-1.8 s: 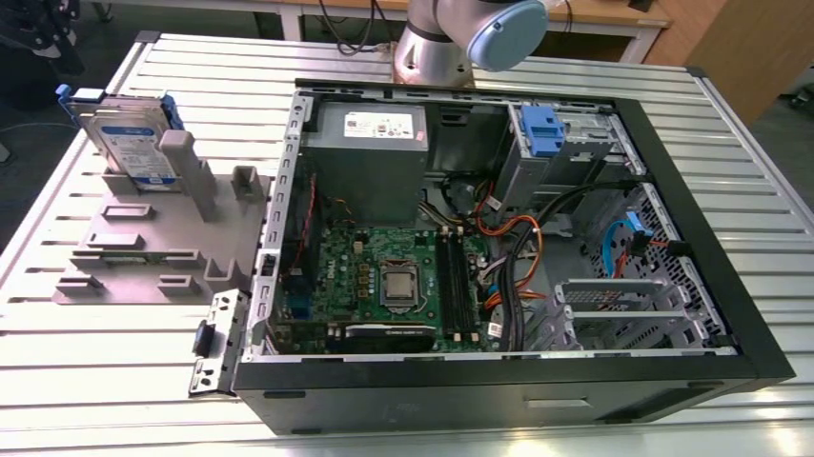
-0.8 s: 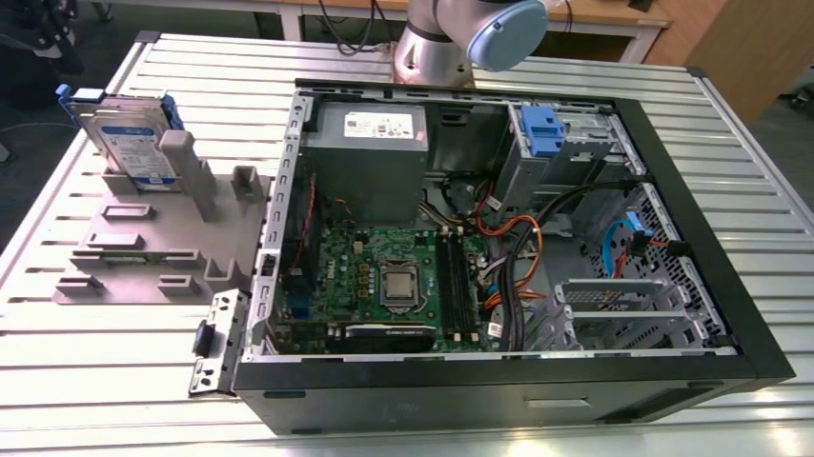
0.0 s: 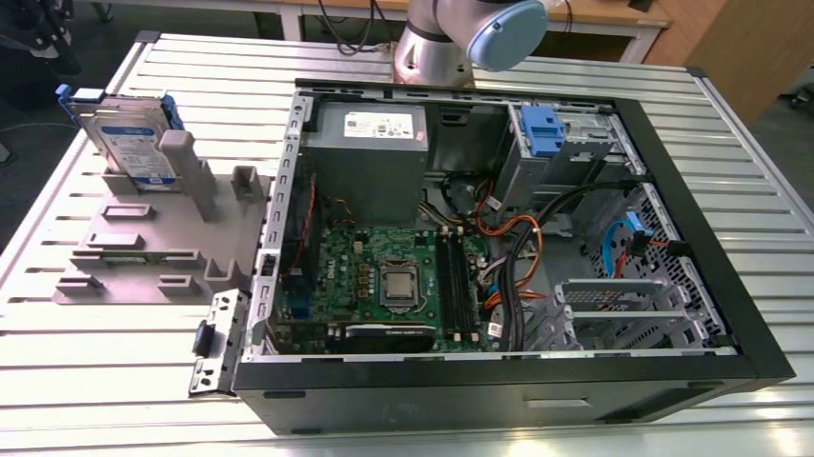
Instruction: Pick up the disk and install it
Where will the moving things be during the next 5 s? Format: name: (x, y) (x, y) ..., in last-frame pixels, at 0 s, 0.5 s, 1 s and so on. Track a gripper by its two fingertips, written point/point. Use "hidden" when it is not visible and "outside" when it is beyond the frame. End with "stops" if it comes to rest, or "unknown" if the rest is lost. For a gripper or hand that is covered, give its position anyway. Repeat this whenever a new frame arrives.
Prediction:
gripper: (72, 72)/(72, 72) (72, 72)/(72, 72) (72, 72)/(72, 73) (77, 74)/(72, 80) (83, 75)/(70, 91) (91, 73)/(67, 101) (92, 72)/(66, 104) stops

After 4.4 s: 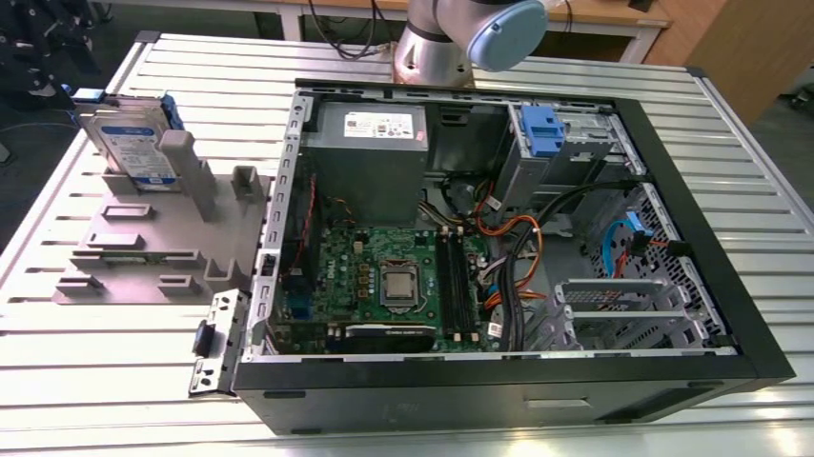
gripper: (93, 75)/(68, 106) (94, 76)/(69, 108) (96, 80)/(72, 112) (97, 85)/(76, 118) (100, 90)/(79, 122) (103, 93)/(83, 125) (105, 94)/(85, 126) (105, 95)/(85, 126) (104, 97)/(87, 125) stops

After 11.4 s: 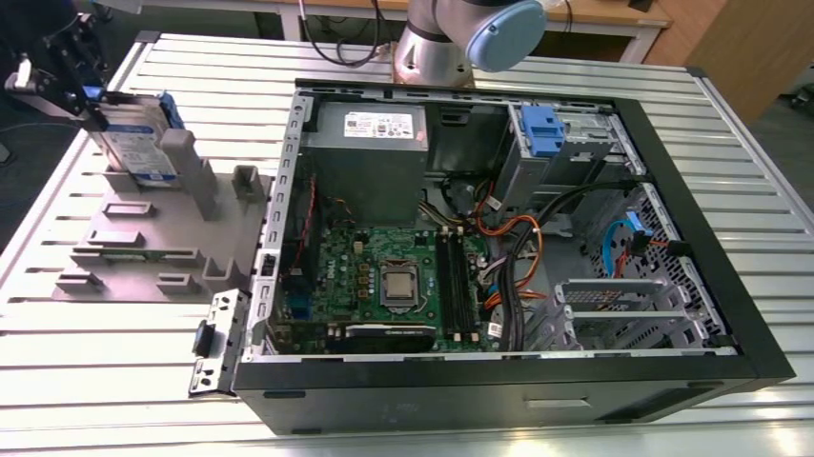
hard disk in blue caddy: (136, 140) (136, 138) (134, 136) (134, 135) (133, 133) (132, 131) (131, 129) (131, 127) stops
gripper: (107, 111)/(97, 127) (106, 109)/(96, 125) (105, 108)/(95, 123) (104, 106)/(94, 122) (103, 104)/(93, 120) (101, 102)/(92, 118) (100, 100)/(90, 115) (98, 97)/(88, 113) (97, 94)/(87, 110) stops

